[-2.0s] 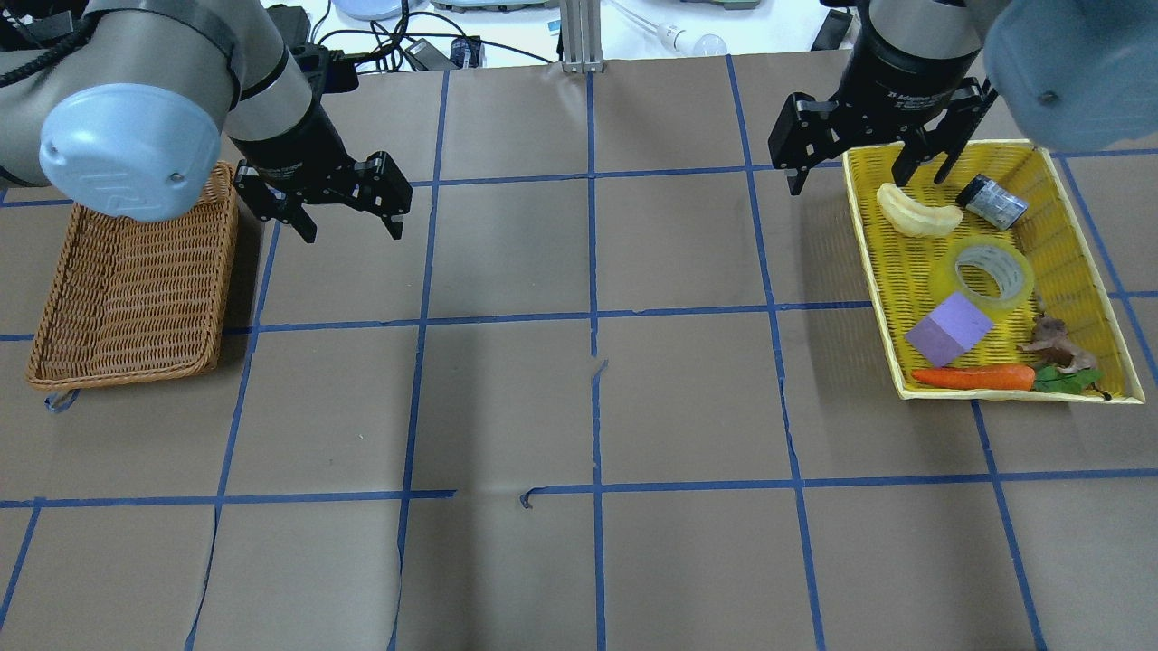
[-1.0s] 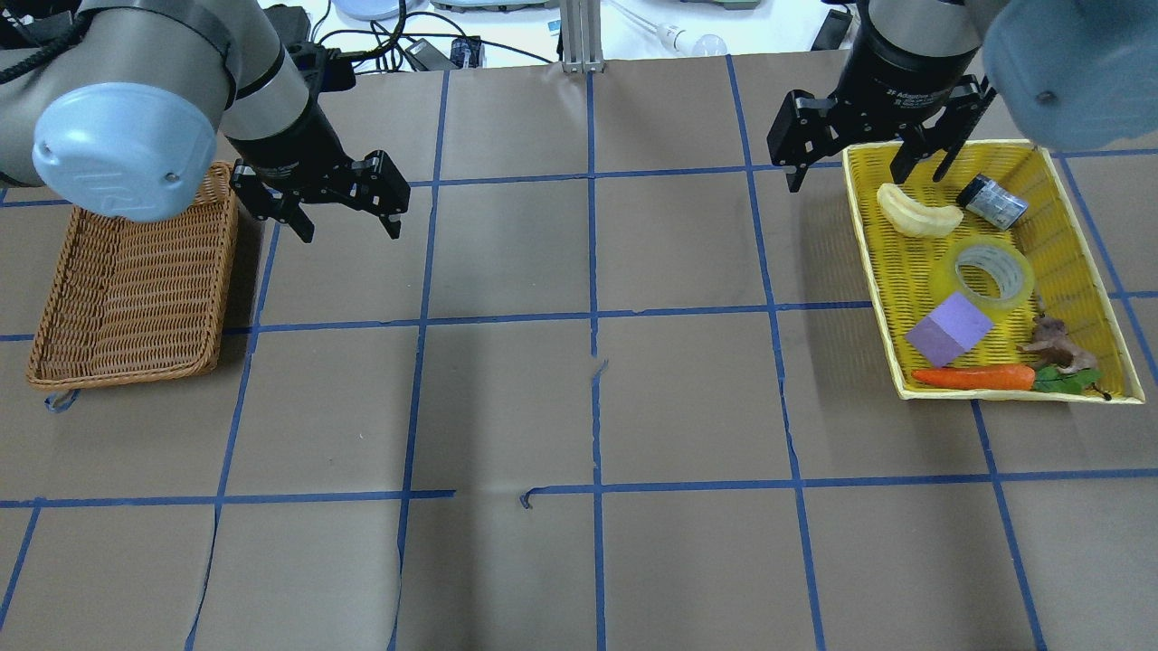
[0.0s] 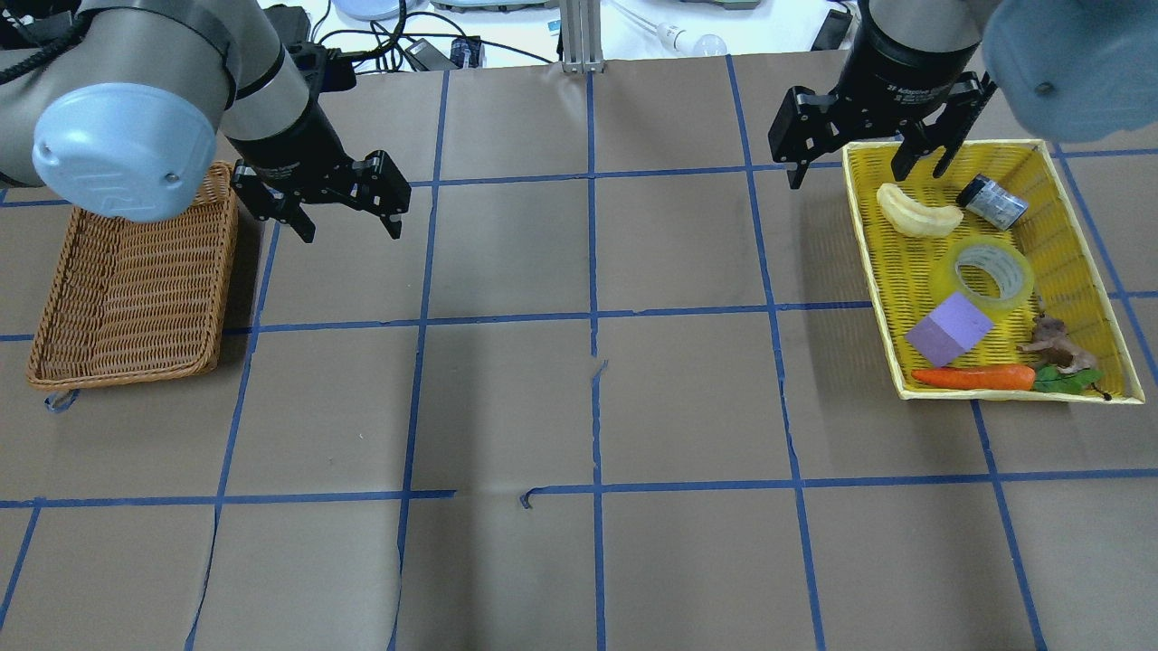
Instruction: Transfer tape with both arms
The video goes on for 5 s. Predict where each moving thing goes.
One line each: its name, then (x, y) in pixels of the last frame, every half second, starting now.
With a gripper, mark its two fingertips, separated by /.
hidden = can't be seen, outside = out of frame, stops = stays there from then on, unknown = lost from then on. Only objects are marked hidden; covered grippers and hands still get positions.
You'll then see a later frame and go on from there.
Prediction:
yellow tape roll: (990, 277) (990, 277) (990, 277) (990, 277) (990, 277) (990, 277) (987, 280) (991, 244) (897, 218) (761, 200) (641, 227)
robot's right gripper: (797, 180)/(893, 173) (800, 181)/(895, 174) (828, 181)/(920, 168) (926, 188)/(994, 160) (981, 219)/(1035, 190) (988, 256)/(1034, 234) (998, 276)/(1016, 269) (1020, 241)/(1033, 236) (971, 173)/(985, 167) (799, 175)/(813, 171) (654, 229)/(669, 227)

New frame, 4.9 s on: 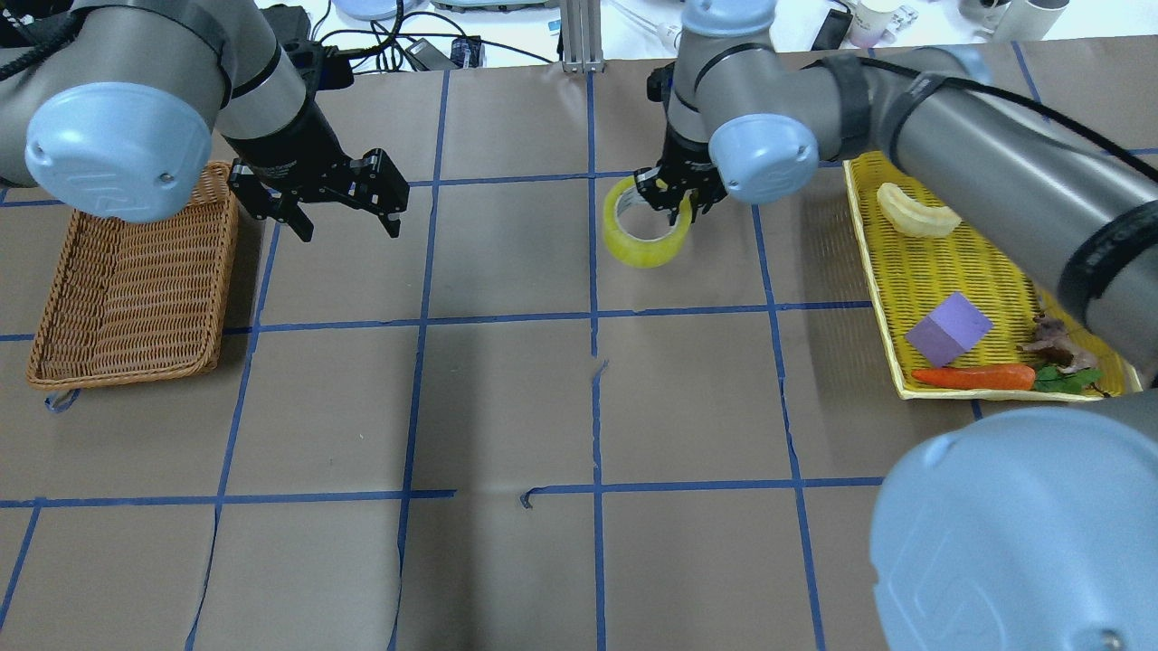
yellow tape roll: (646, 221) (619, 254) (593, 286) (593, 286) (593, 286) (593, 286) (593, 286) (593, 286) (593, 286) (588, 280) (522, 250)
robot's left gripper: (314, 236)/(394, 231) (315, 238)/(395, 232) (318, 243)/(397, 237) (322, 252)/(400, 246) (374, 260)/(452, 250) (462, 249)/(534, 237) (505, 251)/(569, 240) (533, 276)/(593, 266) (538, 307)/(594, 296) (556, 298)/(570, 296) (489, 260)/(504, 258)
robot's right gripper: (676, 219)/(691, 217) (624, 264)/(639, 262) (614, 279)/(640, 275) (600, 229)/(667, 221) (704, 183)/(789, 174) (765, 197)/(861, 186) (785, 166)/(882, 155) stops

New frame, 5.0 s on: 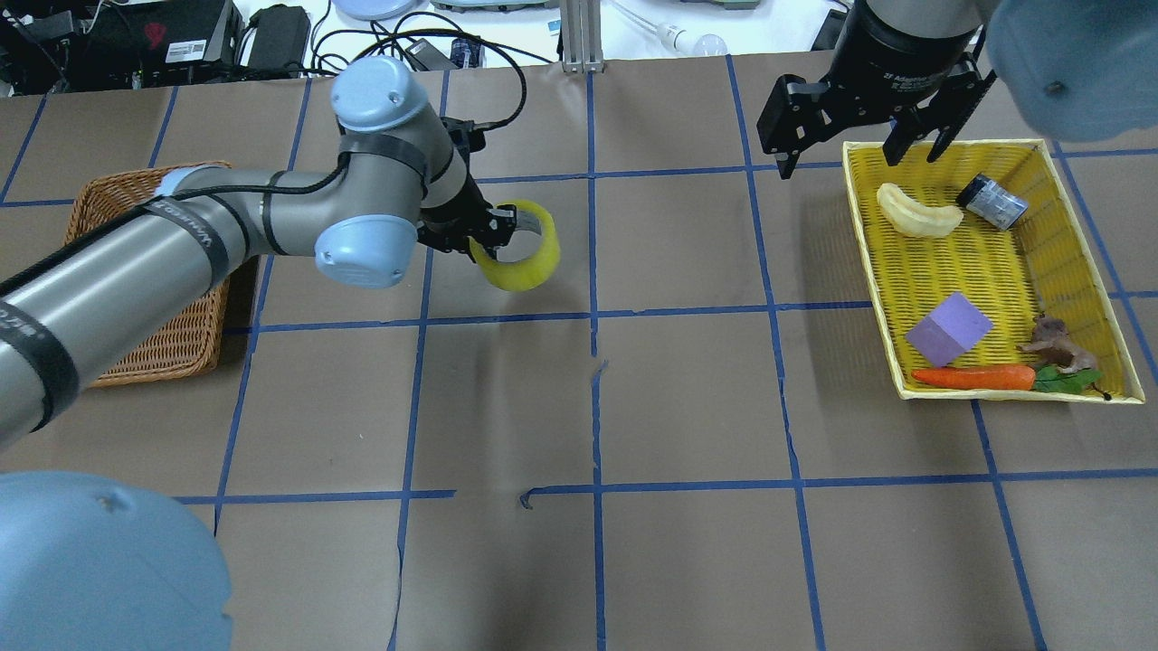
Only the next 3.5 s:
yellow tape roll: (514, 246) (363, 232) (205, 253) (151, 281) (148, 295) stops
robot's left gripper: (477, 257)/(492, 255) (326, 231)/(341, 230) (172, 252)/(187, 254) (108, 287)/(122, 289) (92, 274)/(129, 279) (100, 226)/(167, 230) (224, 197)/(301, 184) (290, 212)/(371, 202)

